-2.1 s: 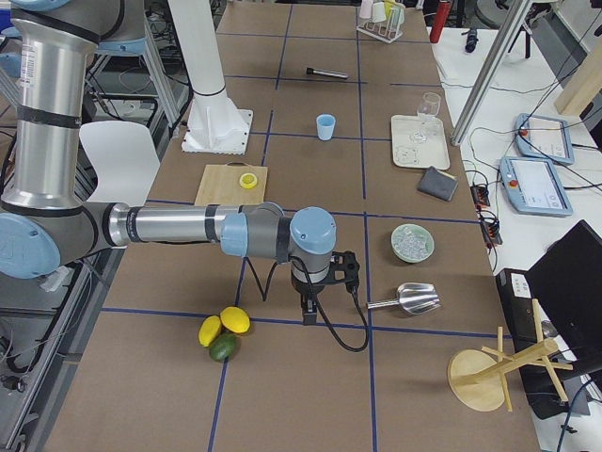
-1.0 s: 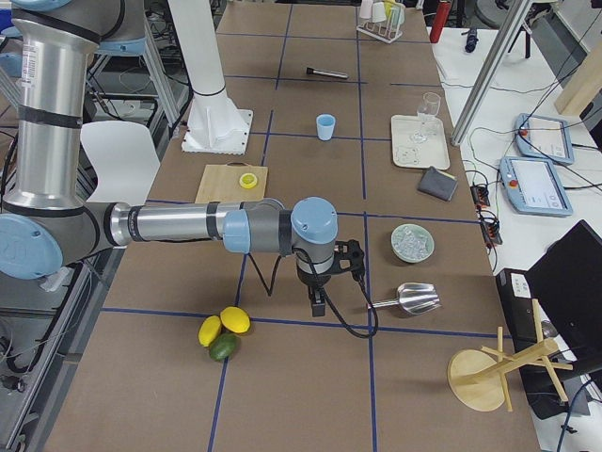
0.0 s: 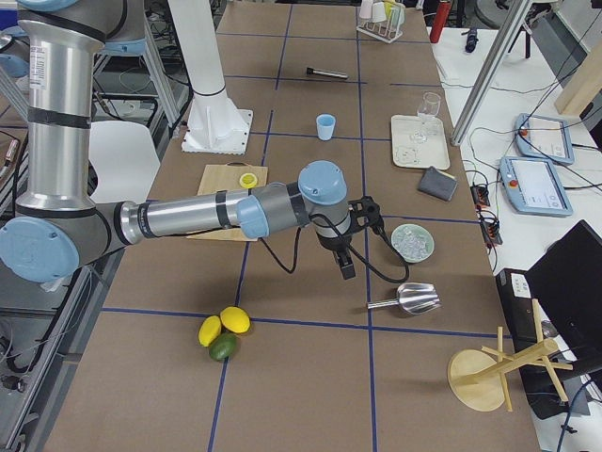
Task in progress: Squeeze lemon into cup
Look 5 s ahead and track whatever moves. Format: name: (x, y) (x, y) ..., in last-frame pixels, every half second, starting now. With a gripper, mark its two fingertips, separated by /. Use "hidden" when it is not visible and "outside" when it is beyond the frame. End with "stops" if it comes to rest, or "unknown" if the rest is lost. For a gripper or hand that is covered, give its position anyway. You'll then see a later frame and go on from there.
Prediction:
robot's right gripper: (336, 243)/(348, 273) (332, 204)/(346, 229) (306, 174)/(315, 196) (277, 166)/(282, 188) (266, 167)/(267, 187) (256, 165)/(254, 184) (256, 169)/(254, 187) (253, 171)/(251, 188) (250, 172)/(249, 188) stops

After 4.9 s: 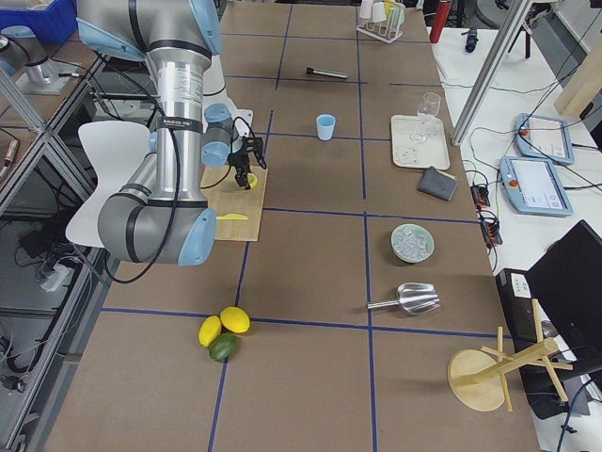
yellow lemon slice: (250, 181) (250, 180) (251, 171) (252, 160) (255, 153) (280, 130) (308, 107) (328, 105) hidden hidden hidden
robot's right gripper: (250, 176)/(248, 189) (250, 177)/(249, 188) (251, 172)/(250, 180) (252, 166)/(252, 167) (255, 160)/(255, 160) (274, 133)/(274, 133) (305, 114)/(305, 115) (328, 111)/(328, 112) (329, 111)/(329, 116) (328, 108)/(328, 118) (334, 108)/(335, 121)

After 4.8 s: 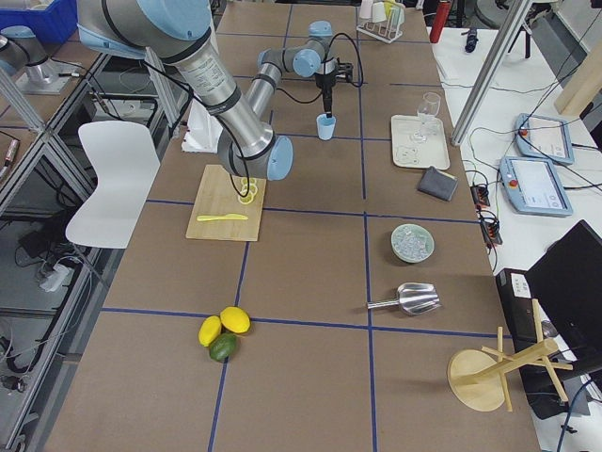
robot's left gripper: outside outside outside (367, 5)/(358, 12) (359, 32)/(354, 39) (349, 56)/(346, 64) (343, 66)/(340, 73) (343, 69)/(341, 75) (344, 71)/(342, 77) stops
robot's right gripper: (329, 107)/(329, 118) (348, 121)/(352, 135) (370, 151)/(378, 169) (365, 203)/(374, 224) (352, 236)/(358, 262) (350, 243)/(355, 270) (349, 247)/(354, 273) stops

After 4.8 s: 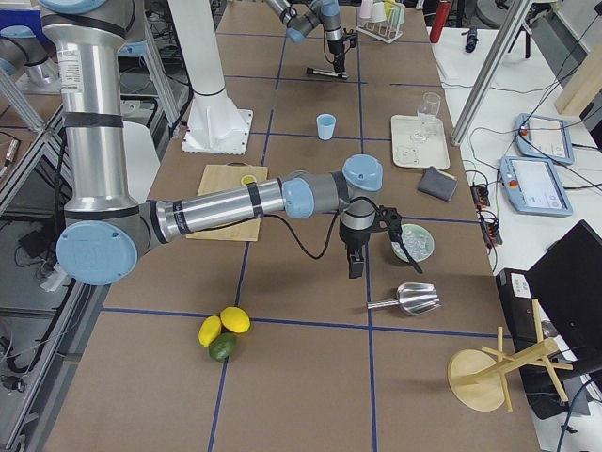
steel muddler with black tip: (326, 73) (326, 73) (326, 73) (329, 69) (332, 63) (338, 54) (343, 44) (346, 47) (344, 59) (342, 73) (340, 87)
robot's left gripper: (343, 73)/(341, 79) (343, 74)/(341, 79) (342, 76)/(341, 78) (342, 73)/(341, 76) (348, 65)/(347, 67) (359, 53)/(357, 55) (361, 38)/(357, 37) (362, 33)/(356, 31) (353, 47)/(346, 46) (348, 65)/(342, 65) (350, 71)/(344, 72)
robot's right gripper: (349, 250)/(353, 277) (349, 250)/(353, 277) (349, 249)/(353, 276) (349, 250)/(353, 277) (349, 250)/(353, 277) (350, 251)/(354, 278) (349, 253)/(352, 280) (347, 255)/(351, 284) (339, 261)/(341, 293) stops

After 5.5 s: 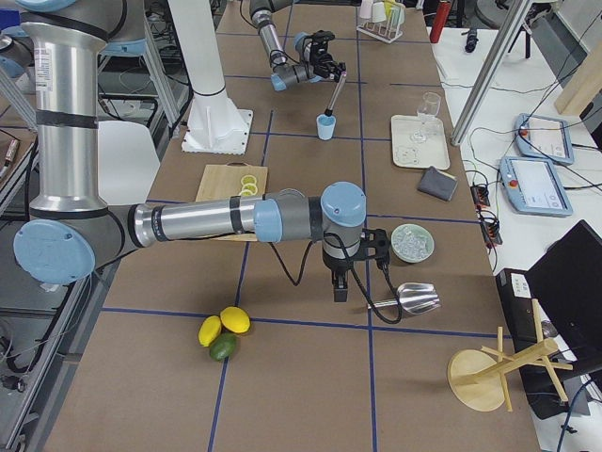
steel muddler with black tip: (336, 94) (332, 100) (330, 105) (336, 93) (342, 82) (341, 75) (339, 69) (334, 64) (326, 60) (326, 64) (327, 69)
robot's left gripper: (345, 79)/(340, 80) (341, 90)/(335, 91) (338, 93)/(333, 94) (345, 75)/(339, 76) (355, 69)/(349, 70) (359, 75)/(355, 76) (361, 70)/(359, 73) (349, 64)/(348, 67) (341, 61)/(340, 64) (341, 65)/(340, 68) (343, 68)/(343, 72)

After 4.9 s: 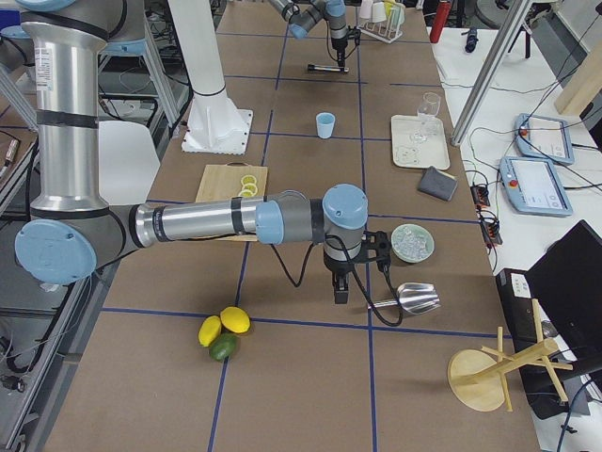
robot's left gripper: (343, 68)/(343, 71) (346, 60)/(344, 72) (358, 30)/(353, 41) outside/(345, 1) outside stops
robot's right gripper: (337, 266)/(339, 298) (338, 266)/(340, 298) (338, 266)/(340, 298) (338, 268)/(340, 300) (338, 268)/(340, 300) (338, 268)/(340, 300) (338, 268)/(340, 300) (330, 274)/(334, 306) (314, 285)/(316, 318) (308, 290)/(309, 323) (307, 297)/(309, 329)

